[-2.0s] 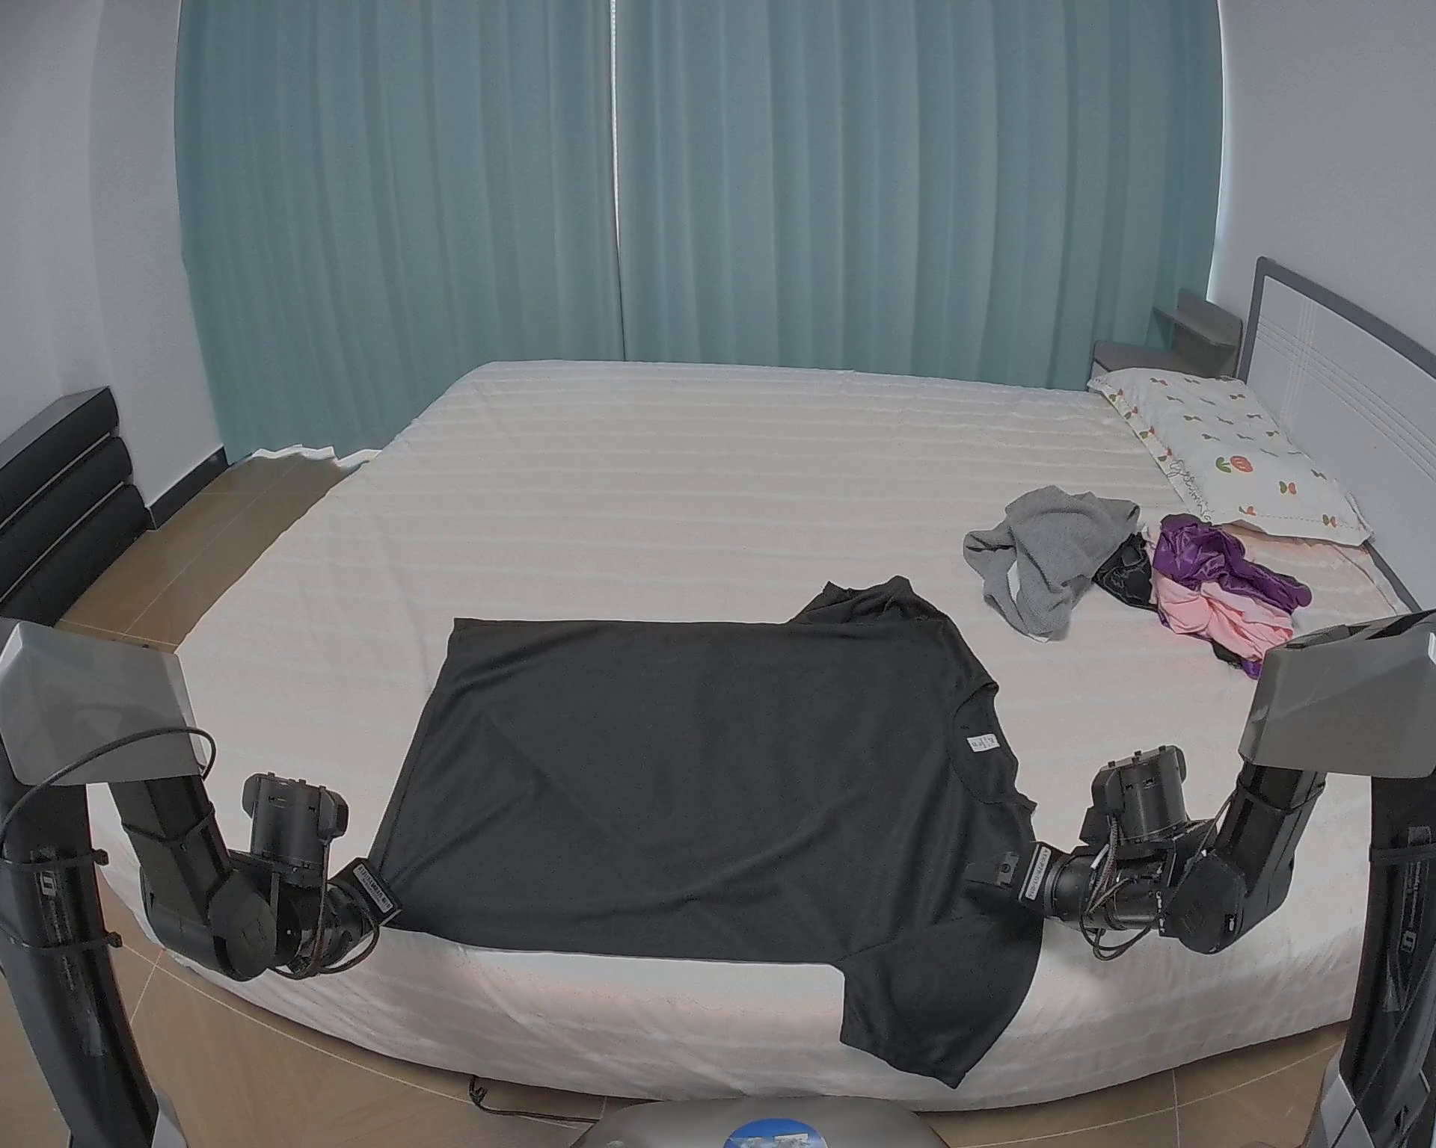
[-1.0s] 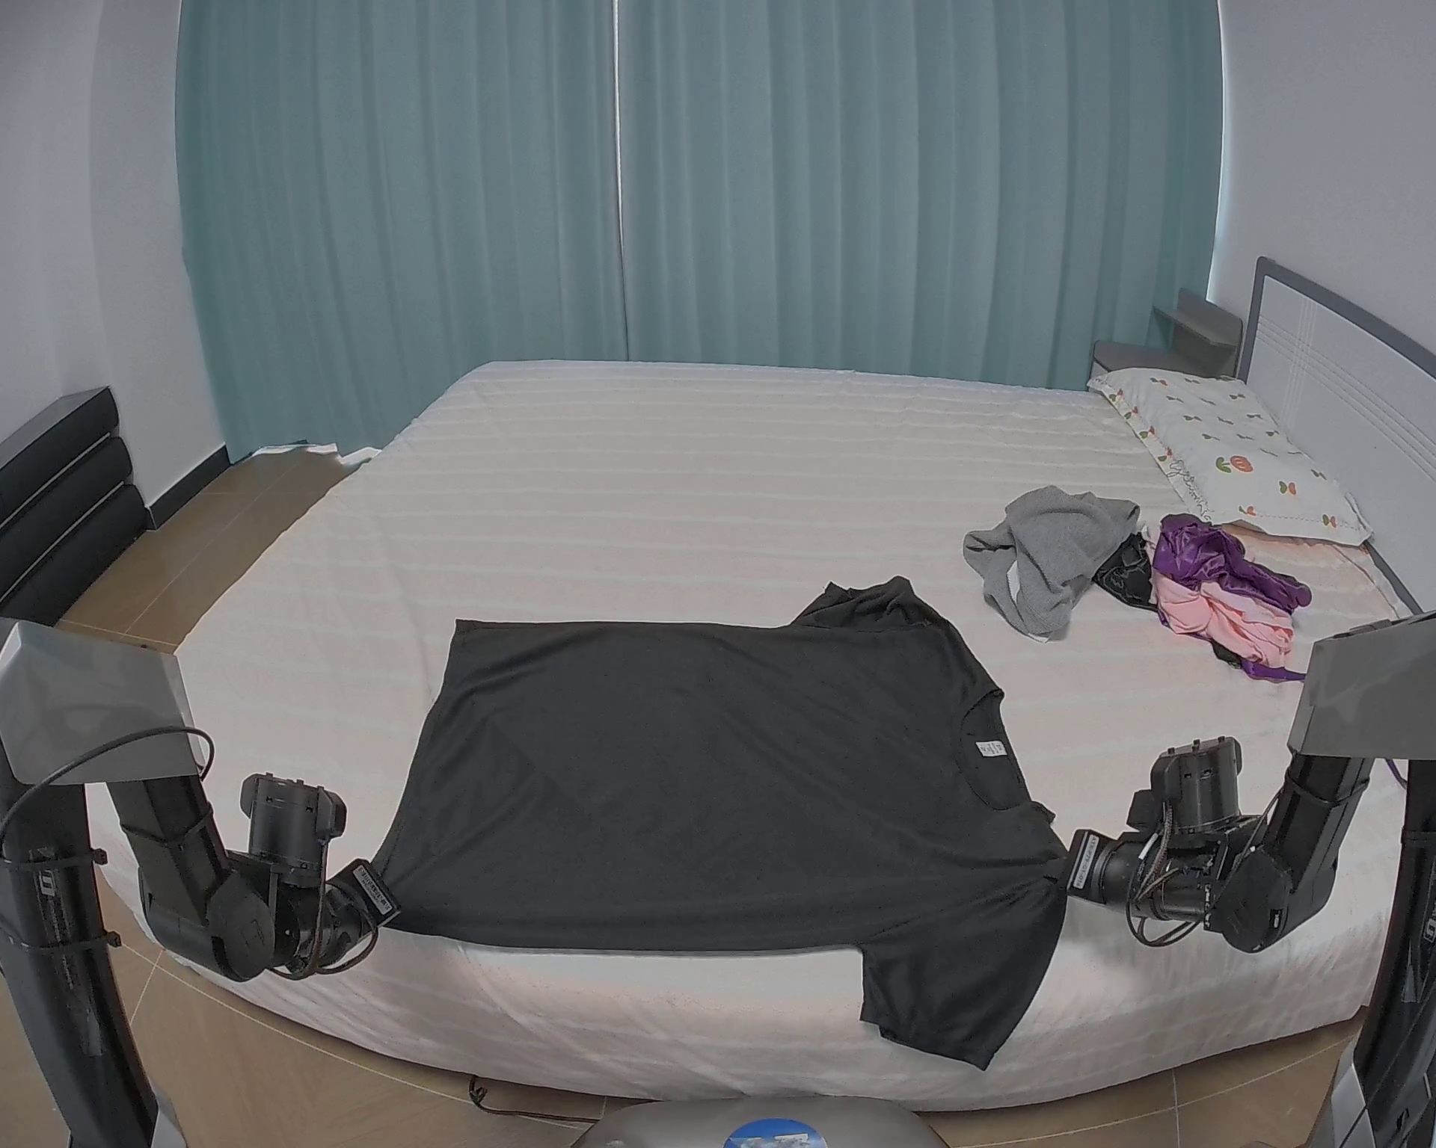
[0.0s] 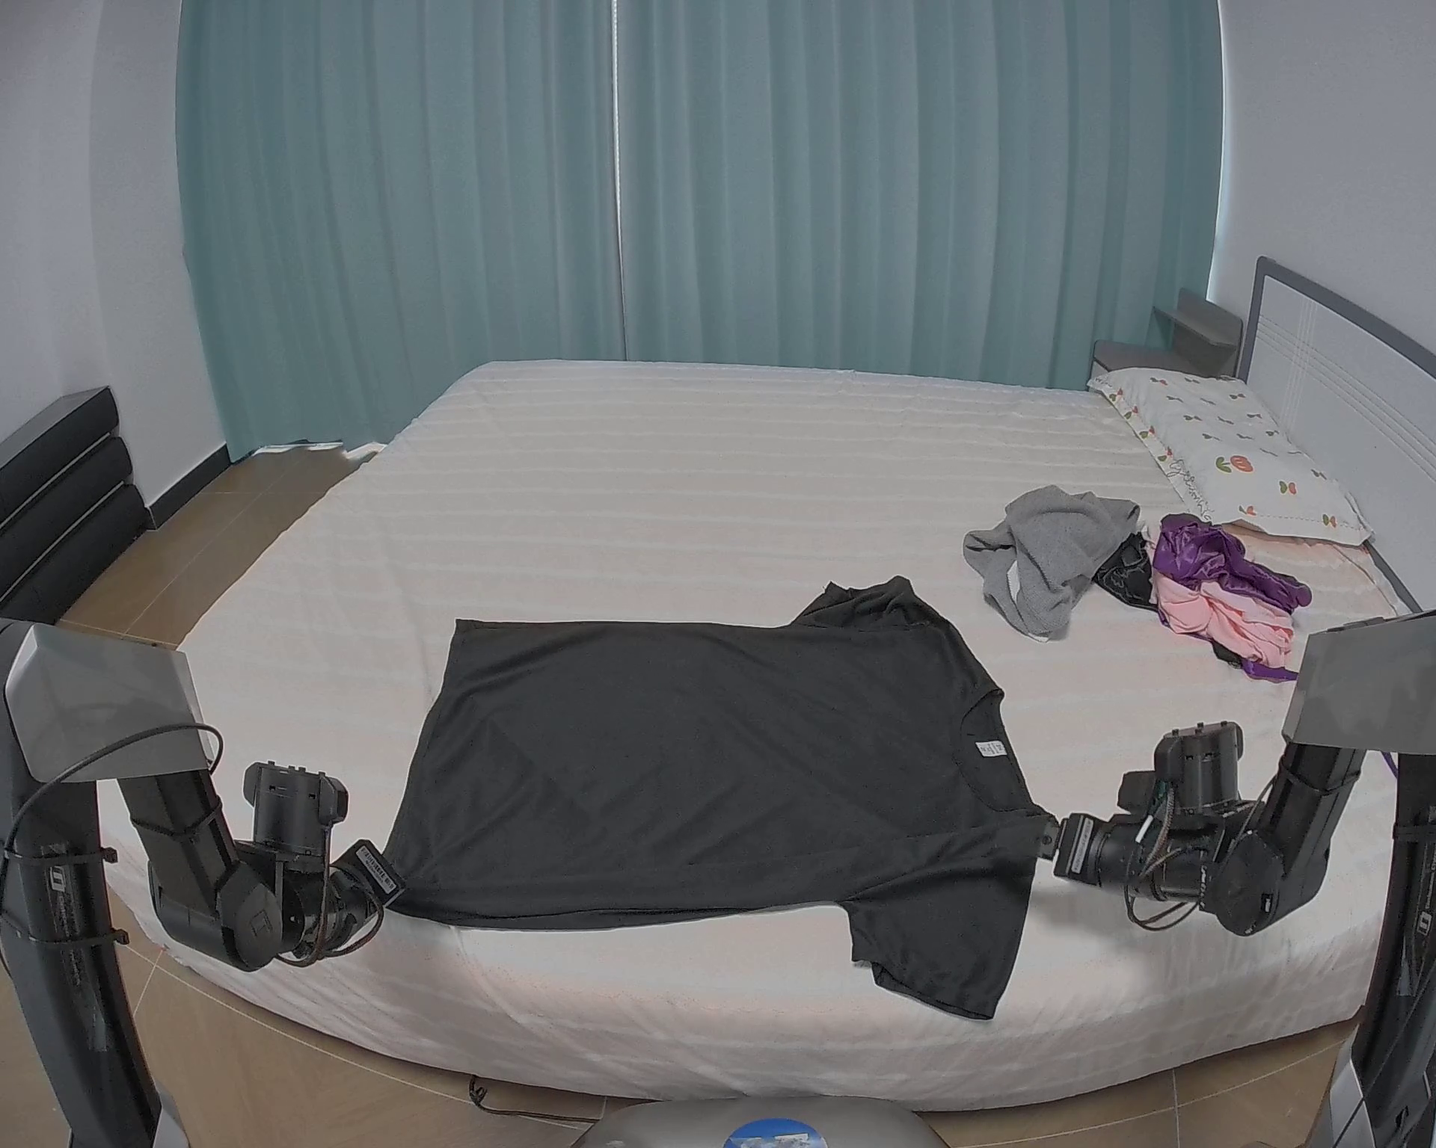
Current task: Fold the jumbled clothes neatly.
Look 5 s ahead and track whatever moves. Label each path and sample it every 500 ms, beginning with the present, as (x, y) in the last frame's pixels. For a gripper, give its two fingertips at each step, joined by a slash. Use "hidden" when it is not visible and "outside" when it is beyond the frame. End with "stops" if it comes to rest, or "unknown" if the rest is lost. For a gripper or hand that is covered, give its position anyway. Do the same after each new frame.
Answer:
black T-shirt: (740, 780) (740, 780) (740, 780) (741, 784) (744, 794) (744, 800) (743, 807) (745, 816) (749, 823) (744, 844) (740, 854)
robot's left gripper: (375, 896)/(378, 893) (377, 900)/(381, 897) (377, 899)/(381, 896) (377, 902)/(381, 898) (372, 910)/(376, 907) (365, 914)/(370, 912) (363, 929)/(367, 927) (365, 937)/(369, 935) (370, 950)/(374, 948) (356, 981)/(361, 981) (342, 990)/(347, 990)
robot's right gripper: (1001, 837)/(1068, 861) (983, 921)/(1052, 924) (958, 923)/(1030, 927) (998, 923)/(1002, 924) (1037, 959)/(1041, 960) (1042, 991)/(1046, 991) (1043, 1013)/(1047, 1013) (1054, 1027)/(1058, 1026) (1063, 1037)/(1067, 1036) (1071, 1052)/(1075, 1051) (1078, 1042)/(1082, 1040)

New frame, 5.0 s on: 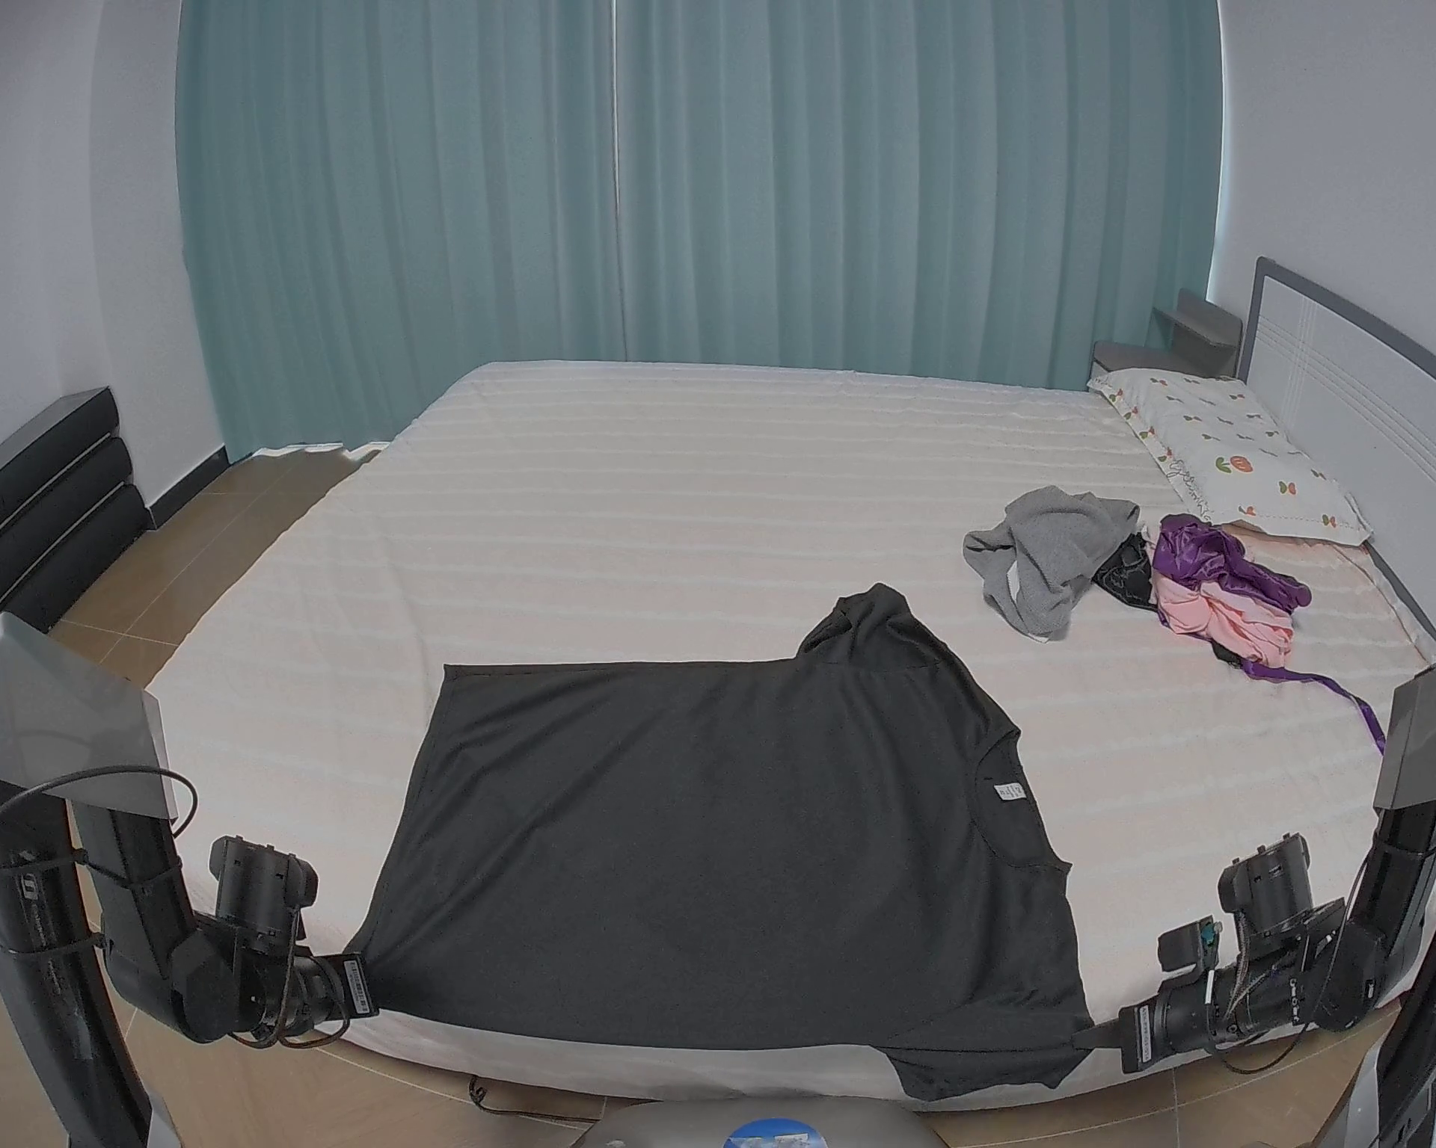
black T-shirt: (740, 854) (740, 809) (738, 805) (738, 802) stops
robot's left gripper: (342, 990)/(347, 990) (331, 882)/(335, 880) (324, 884)/(329, 882) (326, 903)/(330, 902) (335, 855)/(340, 853) (340, 828)/(345, 826) (342, 822)/(347, 819) (324, 838)/(329, 836) (337, 824)/(342, 822) (369, 805)/(373, 803) (395, 810)/(400, 807)
robot's right gripper: (1078, 1042)/(1082, 1040) (1083, 943)/(1087, 942) (1089, 906)/(1093, 906) (1103, 908)/(1107, 908) (1091, 871)/(1094, 871) (1080, 843)/(1084, 843) (1081, 819)/(1085, 819) (1091, 837)/(1094, 837) (1078, 818)/(1082, 819) (1047, 803)/(1051, 804) (1025, 807)/(1031, 809)

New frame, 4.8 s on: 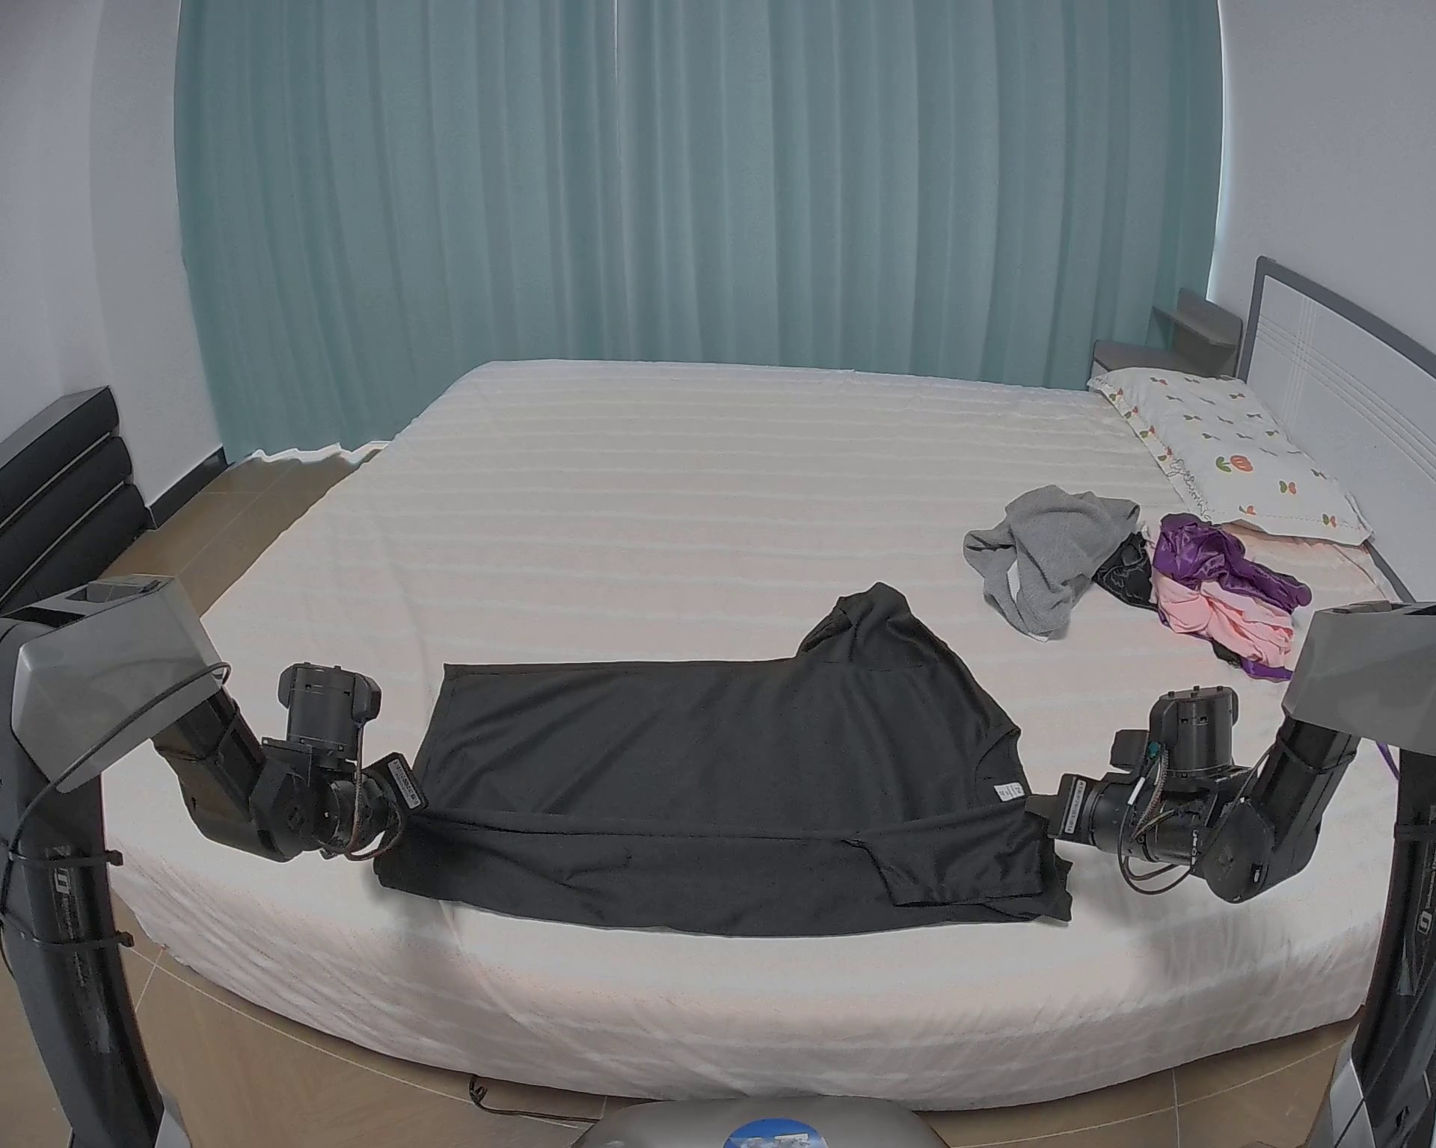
black T-shirt: (736, 792) (736, 792) (736, 792) (736, 824) stops
robot's left gripper: (386, 806)/(391, 804) (373, 832)/(435, 790) (371, 826)/(433, 759) (380, 831)/(438, 760) (377, 861)/(444, 799) (397, 829)/(409, 818) (387, 813)/(390, 810) (386, 809)/(395, 797) (387, 831)/(452, 794) (401, 832)/(470, 803) (401, 838)/(469, 808)
robot's right gripper: (1033, 804)/(1037, 805) (994, 802)/(1056, 825) (998, 791)/(1060, 821) (997, 803)/(1059, 832) (996, 806)/(1058, 835) stops

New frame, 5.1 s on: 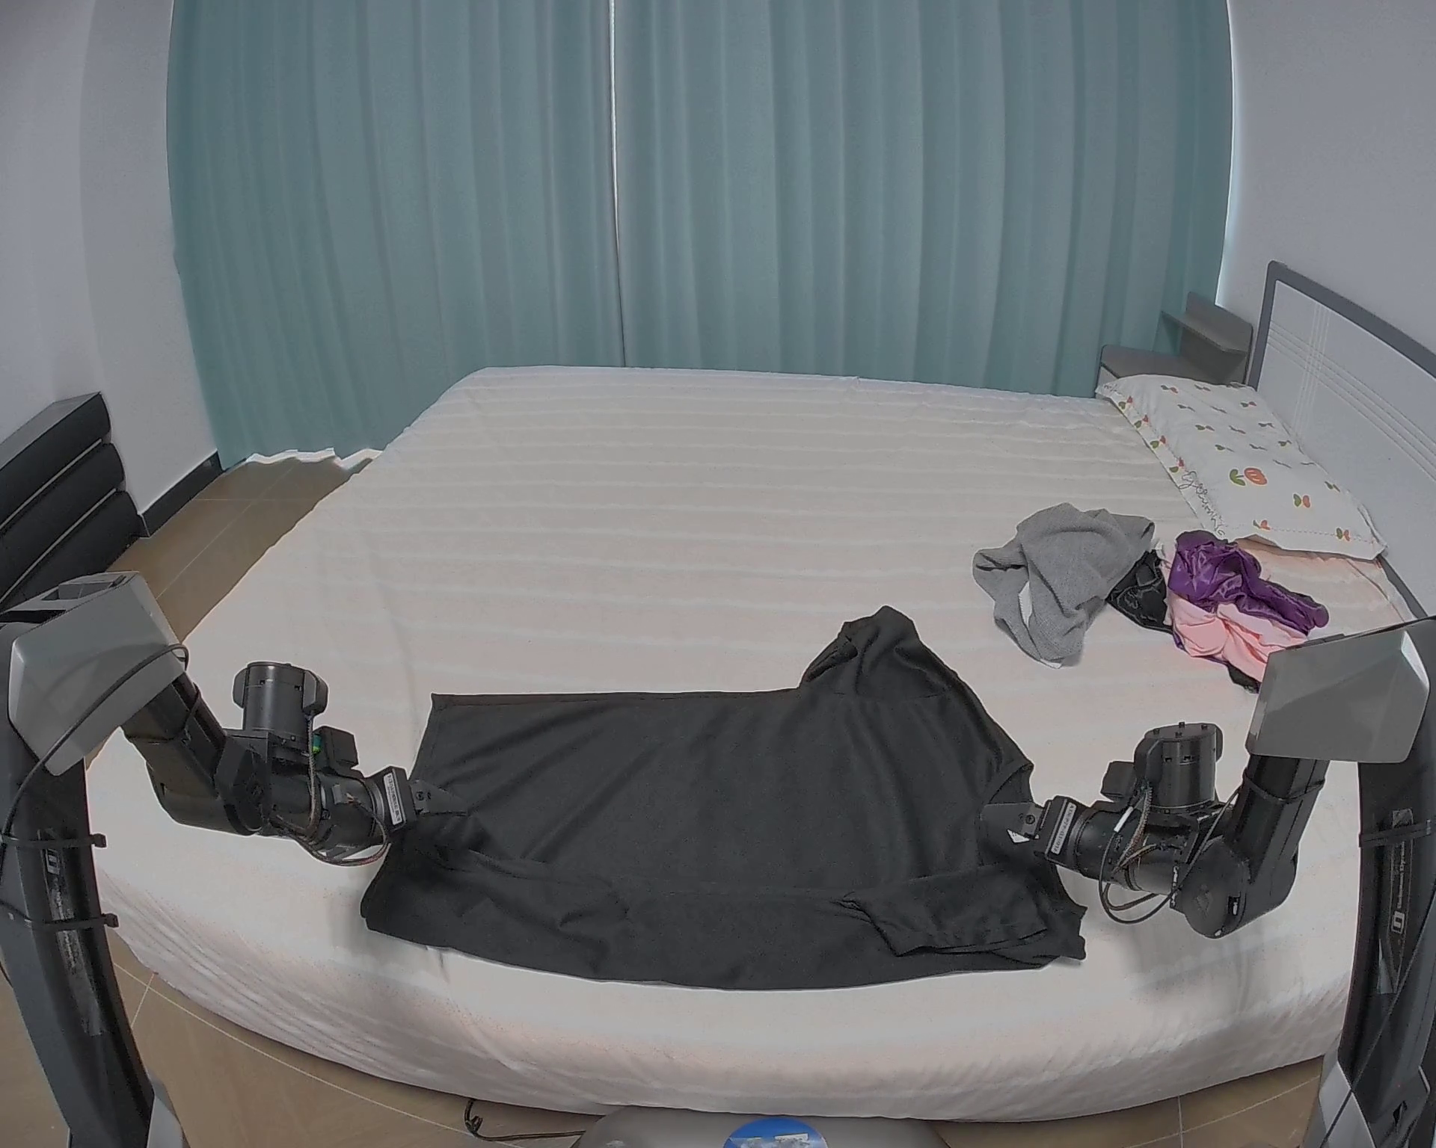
robot's left gripper: (402, 836)/(464, 810) (411, 840)/(416, 839) (381, 827)/(386, 824) (378, 829)/(382, 826) (378, 832)/(383, 829) (378, 833)/(382, 830) (375, 833)/(379, 830) (360, 837)/(365, 833) (333, 832)/(337, 828) (317, 834)/(321, 830) (321, 843)/(325, 840)
robot's right gripper: (988, 813)/(1050, 841) (988, 814)/(1051, 842) (985, 810)/(1047, 837) (968, 816)/(1028, 840) (956, 845)/(1020, 864) (991, 861)/(997, 862) (1019, 839)/(1022, 840) (1053, 802)/(1056, 803) (1075, 824)/(1078, 825) (1089, 809)/(1092, 810) (1097, 817)/(1100, 818)

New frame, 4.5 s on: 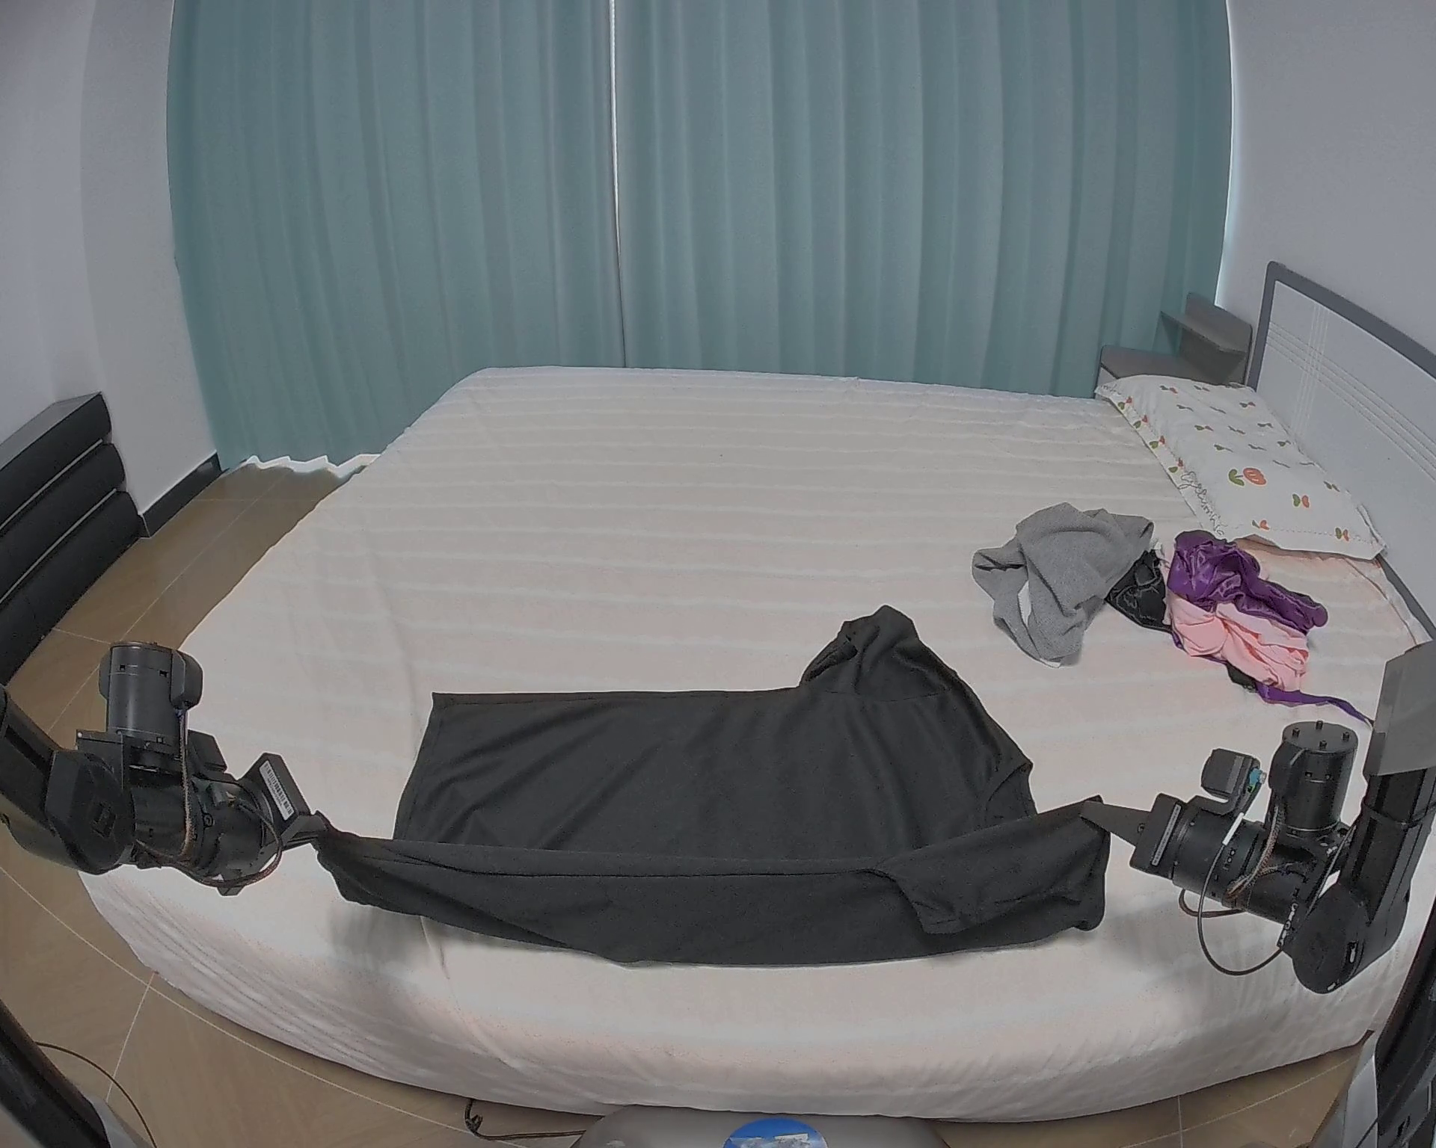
robot's left gripper: (317, 834)/(321, 830) (321, 843)/(325, 840) (315, 889)/(319, 886) (305, 903)/(309, 901) (315, 876)/(320, 873) (338, 848)/(342, 845) (366, 835)/(370, 833) (385, 837)/(389, 834) (359, 860)/(431, 813) (346, 858)/(412, 799) (350, 883)/(414, 819)
robot's right gripper: (1089, 809)/(1092, 810) (1097, 817)/(1100, 818) (1104, 850)/(1106, 852) (1105, 860)/(1108, 861) (1101, 862)/(1104, 863) (1070, 828)/(1074, 829) (1052, 814)/(1056, 815) (1041, 820)/(1044, 821) (1004, 815)/(1061, 842) (1009, 767)/(1072, 807) (948, 804)/(1007, 868)

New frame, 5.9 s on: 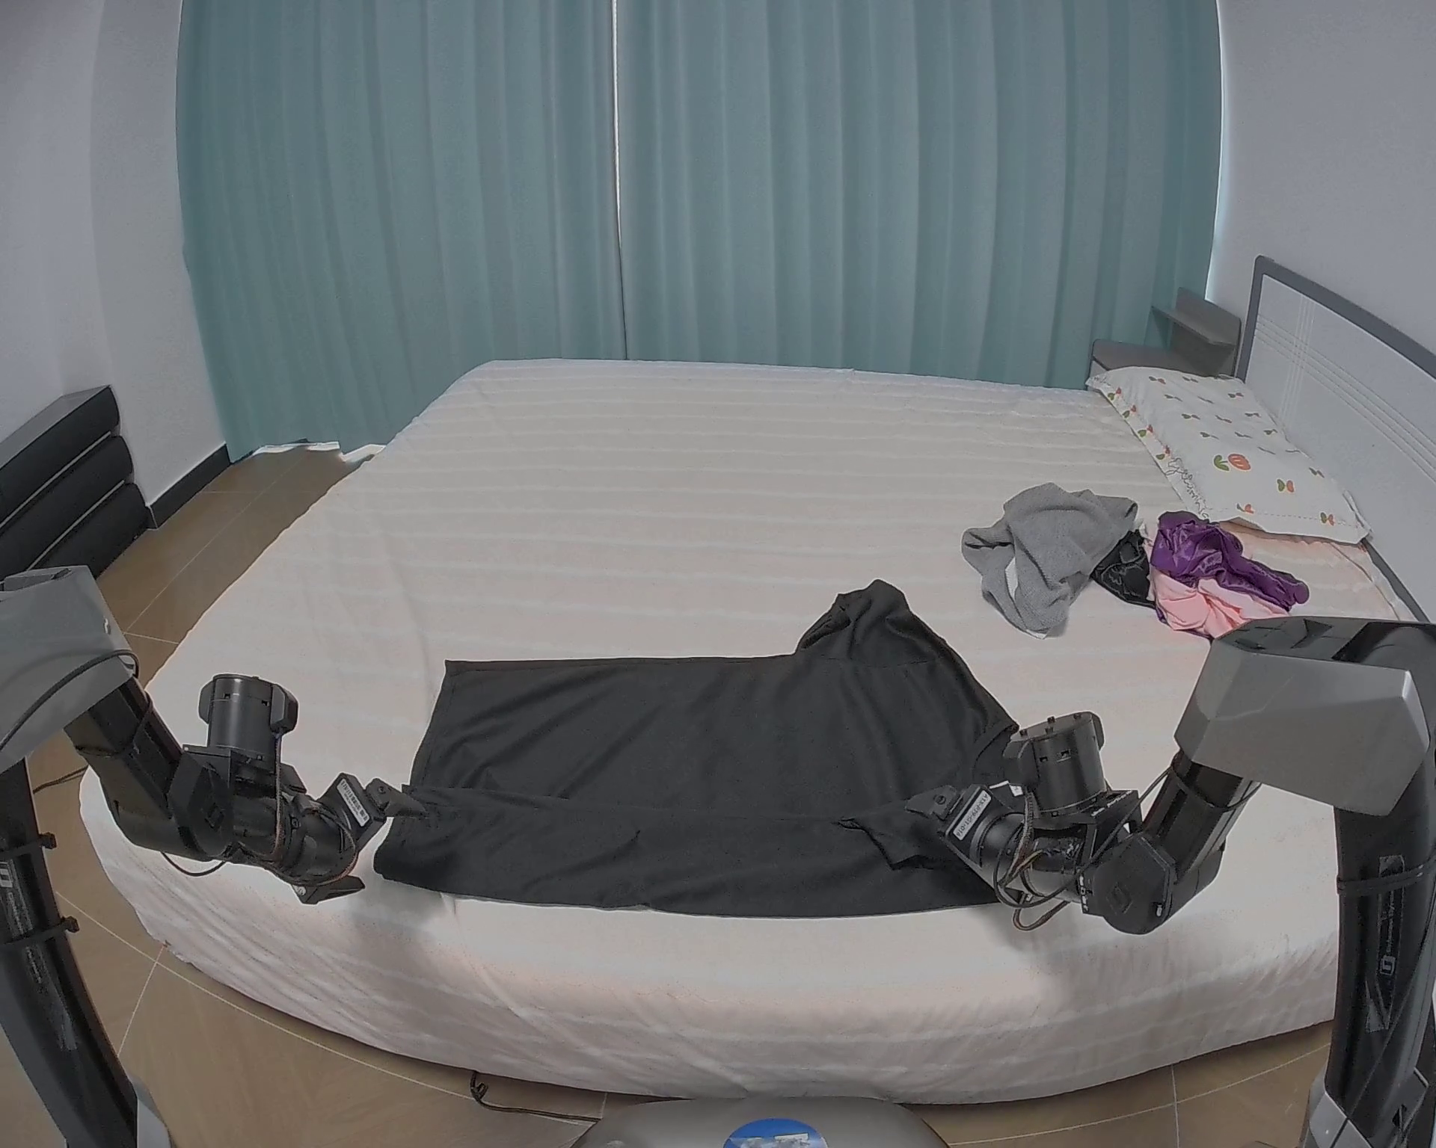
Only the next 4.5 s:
robot's right gripper: (916, 806)/(981, 867) (912, 816)/(979, 873) (956, 832)/(960, 836) (965, 836)/(969, 840) (943, 846)/(992, 878) (965, 798)/(1033, 852) (954, 822)/(1025, 866) (958, 847)/(1016, 878) (998, 871)/(1002, 873) (1009, 870)/(1013, 873)

